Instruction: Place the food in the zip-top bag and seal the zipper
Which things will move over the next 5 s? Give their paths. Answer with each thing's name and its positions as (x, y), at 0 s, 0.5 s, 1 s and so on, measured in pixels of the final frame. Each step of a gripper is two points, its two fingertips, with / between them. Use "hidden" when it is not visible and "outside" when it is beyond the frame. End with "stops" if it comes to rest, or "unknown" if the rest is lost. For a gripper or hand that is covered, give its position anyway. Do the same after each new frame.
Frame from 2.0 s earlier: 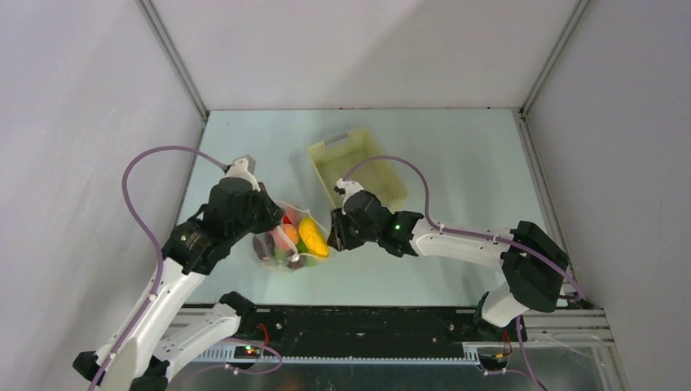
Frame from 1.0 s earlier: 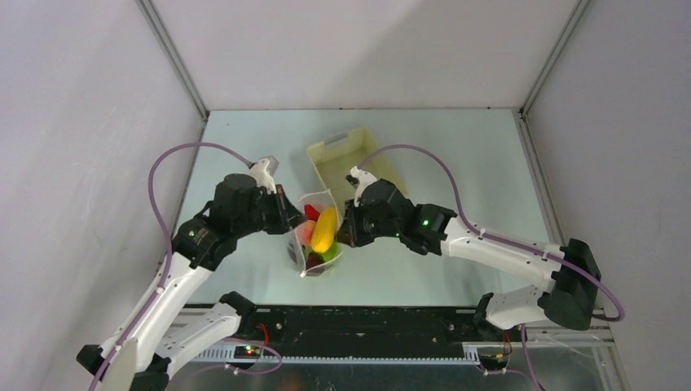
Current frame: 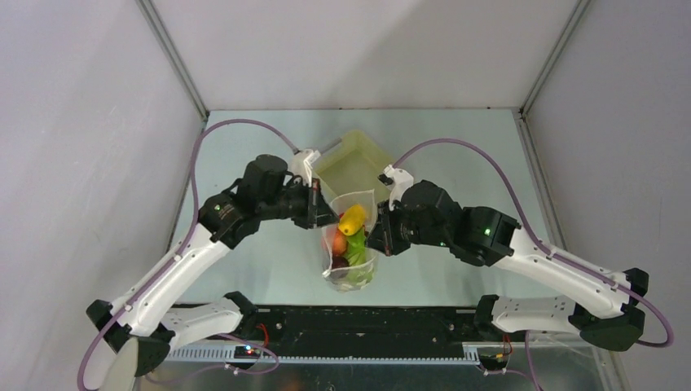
polka-dot zip-top bag with toy food: (350, 241) (378, 246) (400, 247) (395, 242) (392, 237) (391, 233) (391, 232) (389, 233) (376, 240) (366, 244) (361, 249)
left gripper: (338, 219)/(336, 223) (372, 226)/(369, 230) (398, 225)/(391, 230) (400, 228)/(381, 237) (368, 234)/(371, 250) (354, 237)/(369, 257) (368, 240)/(376, 255) (369, 240)/(368, 244) (357, 233)/(356, 238) (354, 236)/(354, 240) (352, 240)/(351, 244)
right gripper: (367, 241)/(369, 245) (391, 246)/(393, 251) (411, 245)/(413, 250) (408, 234)/(410, 239) (402, 227)/(404, 231) (398, 222)/(401, 226) (398, 220)/(401, 225) (402, 219)/(401, 226) (418, 215)/(403, 247) (381, 218)/(387, 262) (360, 214)/(374, 253)

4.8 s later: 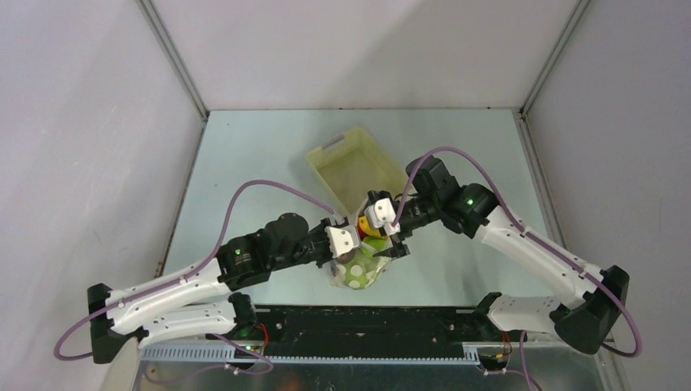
polka-dot zip-top bag with toy food: (363, 247) (355, 252) (356, 250) (356, 250) (357, 250) (356, 252) (368, 251) (385, 247) stops
left gripper: (355, 239)/(354, 243) (343, 242)/(343, 246) (343, 243)/(343, 248) (343, 244)/(343, 248) (343, 244)/(343, 248) (342, 245)/(342, 249) (340, 241)/(340, 245) (353, 231)/(355, 238) (330, 225)/(347, 250) (326, 226)/(344, 253) (346, 229)/(353, 254)
right gripper: (360, 216)/(374, 255) (362, 211)/(376, 250) (373, 203)/(383, 242) (382, 200)/(388, 235) (385, 206)/(389, 231) (388, 214)/(389, 227) (403, 220)/(403, 225) (422, 224)/(422, 228) stops

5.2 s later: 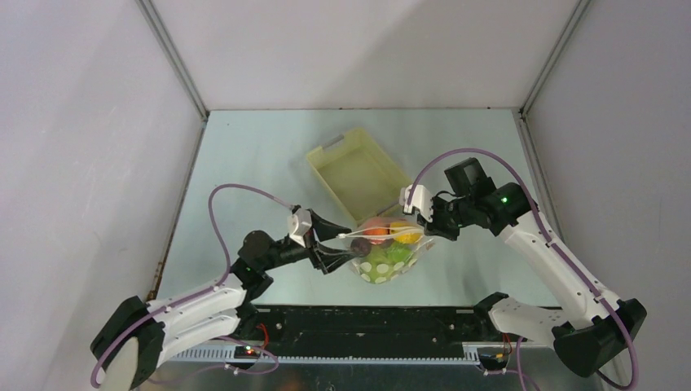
polka-dot zip-top bag with toy food: (385, 248) (386, 250) (381, 246) (373, 242) (368, 246) (363, 249) stops
left gripper: (352, 230)/(355, 254) (354, 235)/(356, 252) (358, 232)/(359, 240) (364, 225)/(364, 229) (366, 229)/(366, 234) (360, 233)/(360, 237) (354, 234)/(354, 238) (351, 235)/(351, 239) (349, 236)/(349, 241) (344, 238)/(344, 242) (340, 239)/(340, 243)
right gripper: (423, 228)/(423, 232) (423, 227)/(423, 232) (421, 219)/(421, 230) (415, 205)/(412, 230) (395, 200)/(386, 239) (363, 215)/(364, 245) (353, 223)/(357, 240) (349, 227)/(354, 238) (349, 229)/(351, 236) (352, 232)/(353, 237) (357, 234)/(358, 238)

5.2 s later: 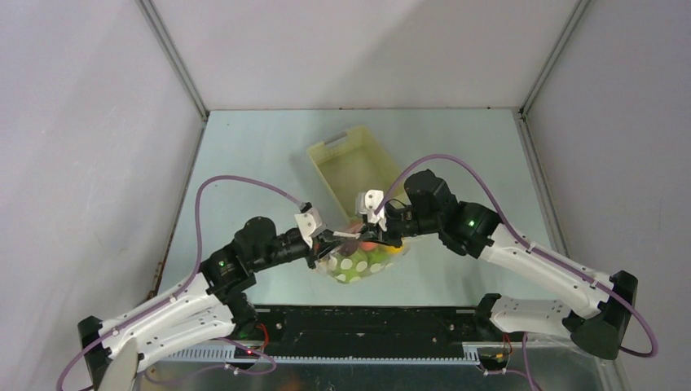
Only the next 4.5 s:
polka-dot zip-top bag with toy food: (362, 252) (364, 247) (360, 244) (355, 241) (349, 239) (340, 236) (307, 222) (263, 210) (249, 210) (247, 211)
left gripper: (339, 239)/(339, 243) (332, 234)/(332, 239) (325, 230)/(325, 234) (319, 226)/(319, 230) (310, 223)/(310, 227) (302, 220)/(302, 225) (279, 211)/(279, 216) (246, 186)/(245, 191) (232, 168)/(184, 189) (225, 160)/(178, 168)
right gripper: (358, 234)/(360, 239) (371, 231)/(372, 235) (387, 226)/(387, 231) (402, 223)/(402, 227) (406, 223)/(406, 227) (395, 215)/(393, 233) (404, 191)/(388, 228) (424, 186)/(398, 215) (433, 186)/(405, 210) (460, 171)/(439, 202)

